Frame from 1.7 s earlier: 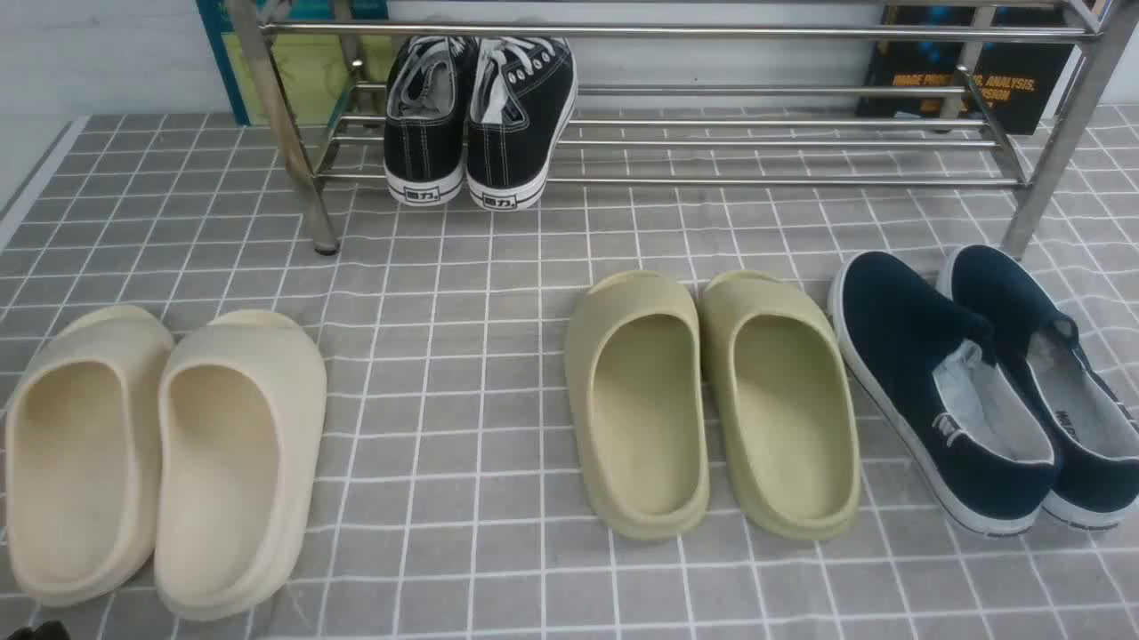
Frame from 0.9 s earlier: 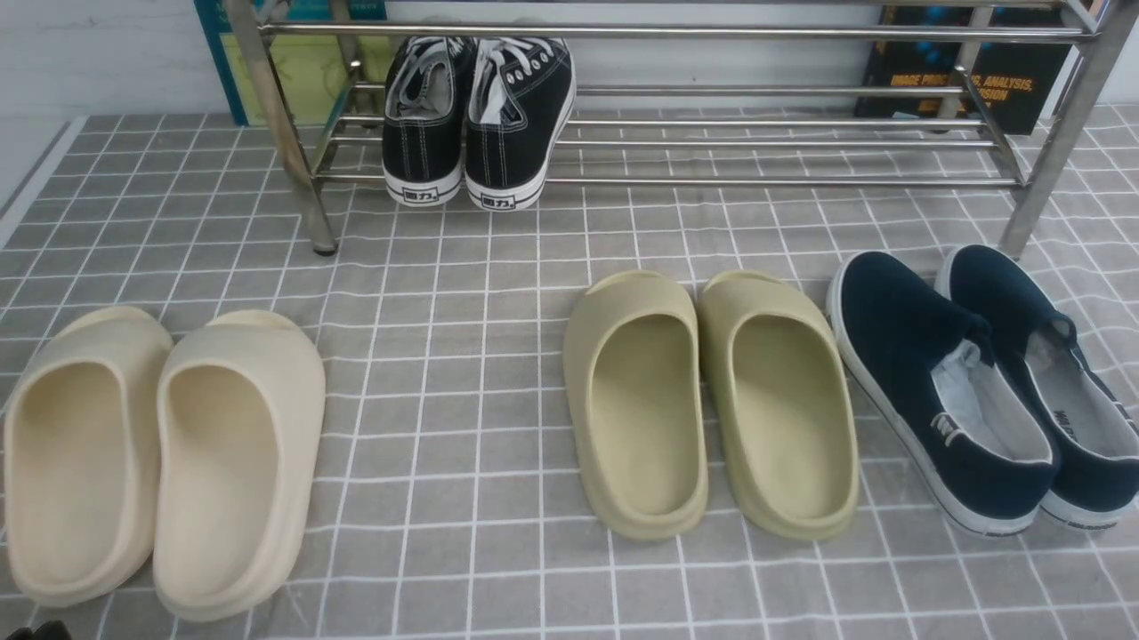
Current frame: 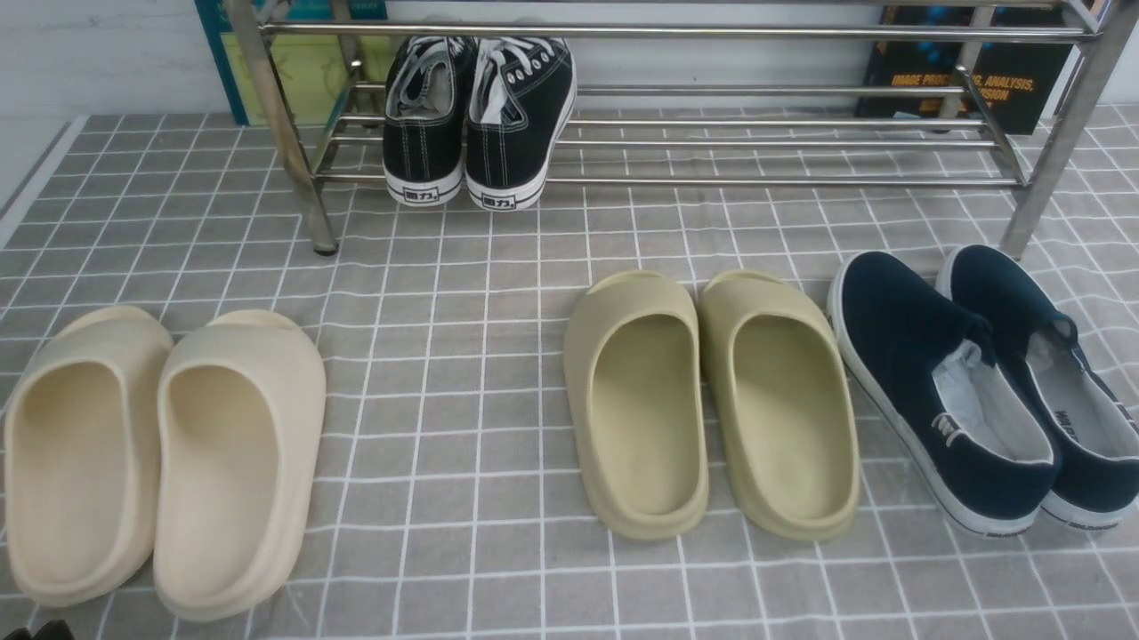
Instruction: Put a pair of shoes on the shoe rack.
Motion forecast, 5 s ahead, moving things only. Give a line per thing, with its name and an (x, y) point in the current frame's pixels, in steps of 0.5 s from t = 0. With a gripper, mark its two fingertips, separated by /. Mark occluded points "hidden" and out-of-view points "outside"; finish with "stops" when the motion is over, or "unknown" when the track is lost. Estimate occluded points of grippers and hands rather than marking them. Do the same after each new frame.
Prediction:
navy slip-on shoe: (940, 391) (940, 391) (940, 391) (940, 391) (940, 391) (940, 391) (940, 391) (950, 375) (951, 293) (897, 190) (839, 148)
robot's right gripper: outside outside outside outside outside outside (967, 453)/(1029, 417) (969, 474)/(975, 471) (966, 322)/(973, 319) (900, 236)/(907, 233) (836, 195)/(842, 191)

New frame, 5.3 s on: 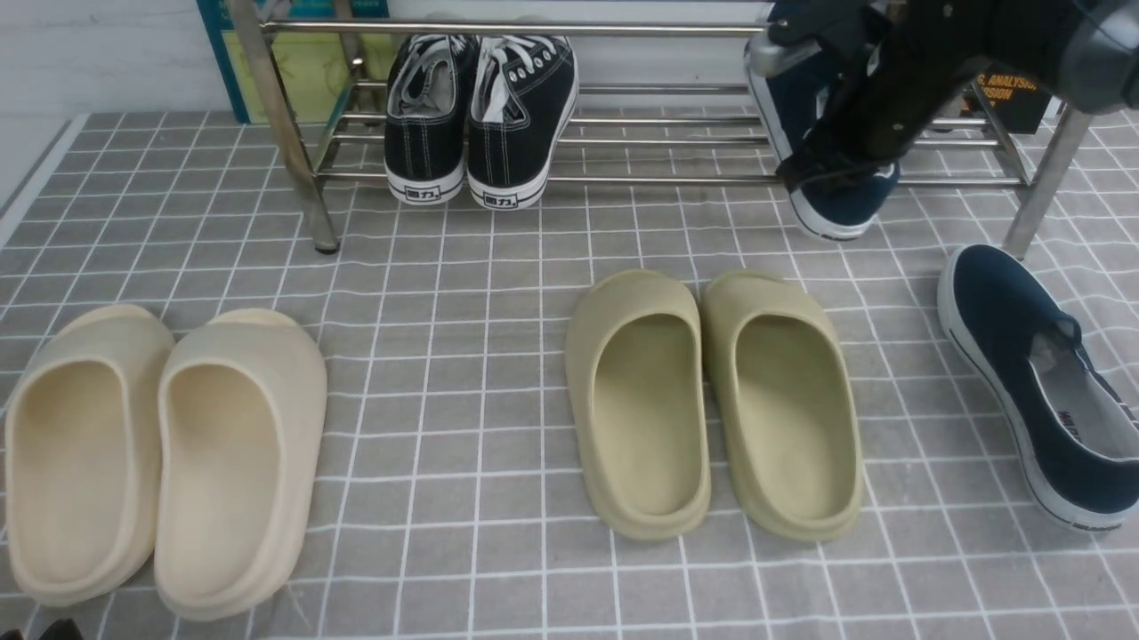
navy slip-on shoe: (1045, 386) (1045, 386) (1045, 386) (1045, 386) (1045, 386) (1054, 377) (1086, 329) (1067, 271) (1035, 255) (992, 197) (952, 148)
robot's right gripper: (821, 180)/(826, 177) (812, 163)/(834, 150) (892, 138)/(952, 107) (990, 379)/(1045, 355) (1063, 445)/(1125, 432) (1041, 478)/(1069, 471) (1074, 368)/(1081, 367) (1026, 331)/(1031, 330) (1020, 345)/(1025, 344) (980, 265)/(985, 263) (919, 209)/(923, 208)

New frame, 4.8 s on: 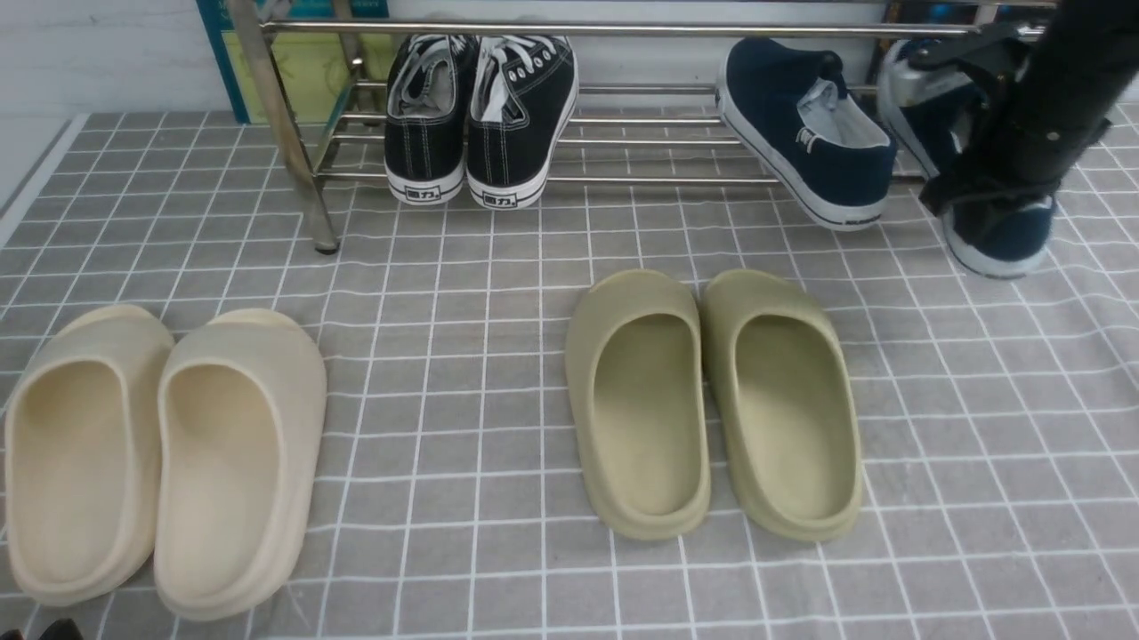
navy slip-on shoe: (806, 130) (804, 132) (803, 135) (803, 135) (803, 135) (803, 135) (803, 135) (803, 135) (803, 135) (803, 135) (782, 134)
navy slip-on shoe: (965, 155) (933, 139) (900, 123) (905, 116) (909, 110) (909, 110) (911, 110) (915, 108) stops
robot's right gripper: (961, 228)/(965, 226) (899, 210)/(902, 208) (890, 186)/(894, 184) (881, 165)/(923, 144) (942, 92)/(995, 67) (1007, 131)/(1027, 126) (962, 241)/(973, 239) (909, 195)/(919, 192) (948, 176)/(960, 172) (880, 181)/(891, 178) (869, 190)/(881, 187)

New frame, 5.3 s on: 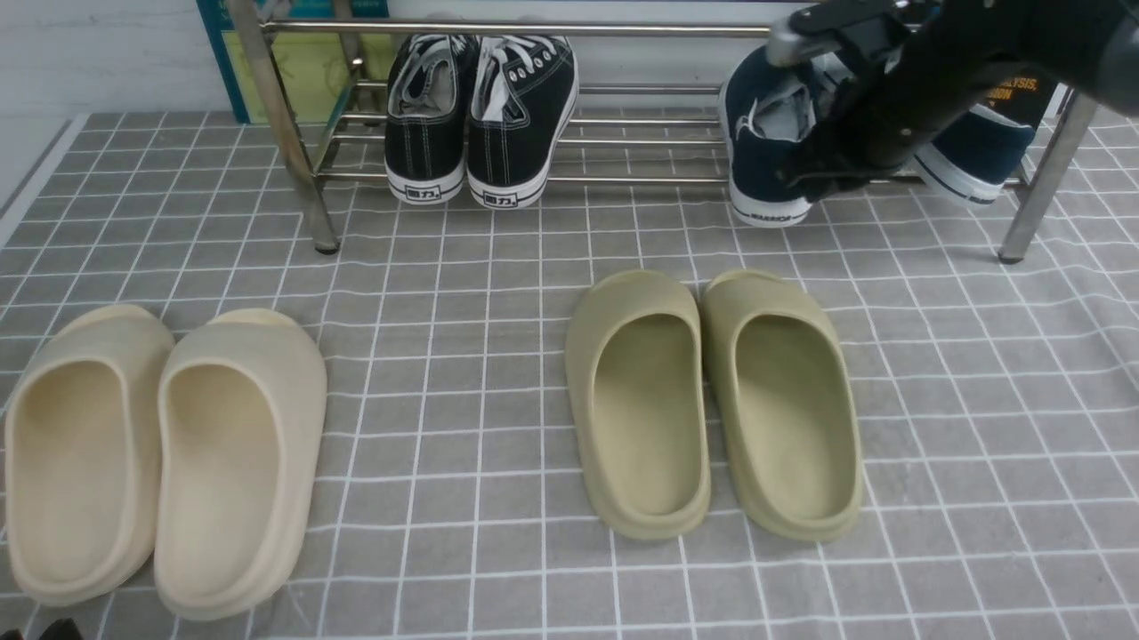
navy slip-on shoe: (920, 108) (920, 108) (920, 108) (920, 108) (920, 108) (913, 111) (893, 117) (878, 119) (893, 115) (893, 115) (882, 117)
robot's right gripper: (804, 192)/(815, 188) (999, 104)/(1014, 99) (1031, 190)/(1045, 186) (968, 123)/(1002, 114) (982, 130)/(1026, 117) (958, 142)/(984, 131) (900, 133)/(905, 131) (871, 114)/(876, 112) (895, 124)/(900, 121) (871, 132)/(876, 129) (857, 108)/(896, 93)

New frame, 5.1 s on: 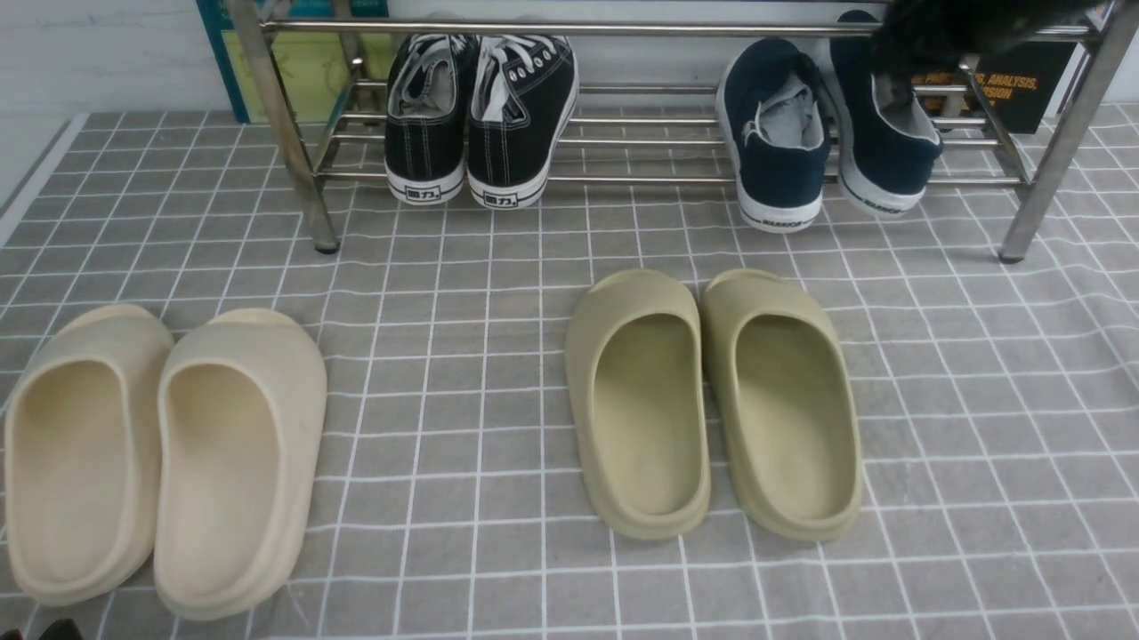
robot's right gripper: (876, 52)/(931, 33) (1069, 15)/(1073, 14) outside outside outside outside outside outside stops

